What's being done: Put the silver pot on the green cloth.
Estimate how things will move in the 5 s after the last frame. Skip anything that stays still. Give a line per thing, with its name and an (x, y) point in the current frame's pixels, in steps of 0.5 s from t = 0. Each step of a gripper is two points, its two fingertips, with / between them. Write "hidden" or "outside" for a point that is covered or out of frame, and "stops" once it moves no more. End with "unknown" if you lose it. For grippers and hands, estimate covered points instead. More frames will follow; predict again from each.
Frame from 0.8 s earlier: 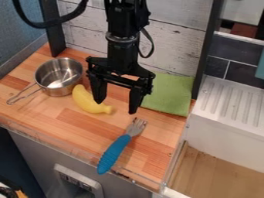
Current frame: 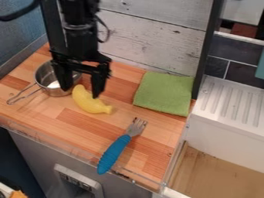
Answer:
silver pot: (58, 77) (58, 77) (58, 77) (58, 77) (59, 77) (62, 78) (63, 80) (73, 73) (114, 79) (143, 79) (161, 84)
black robot gripper: (66, 90)/(95, 98) (42, 80)/(71, 83) (27, 75)/(56, 75) (26, 78)/(55, 78) (29, 81)/(51, 80) (36, 83)/(44, 83) (34, 79)/(42, 79) (43, 73)/(51, 74) (82, 80)/(90, 81) (112, 80)/(120, 81) (132, 84)/(140, 84)

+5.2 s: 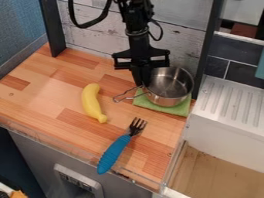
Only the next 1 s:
black robot gripper: (139, 86)/(147, 86) (136, 89)/(148, 89) (128, 78)/(155, 77)

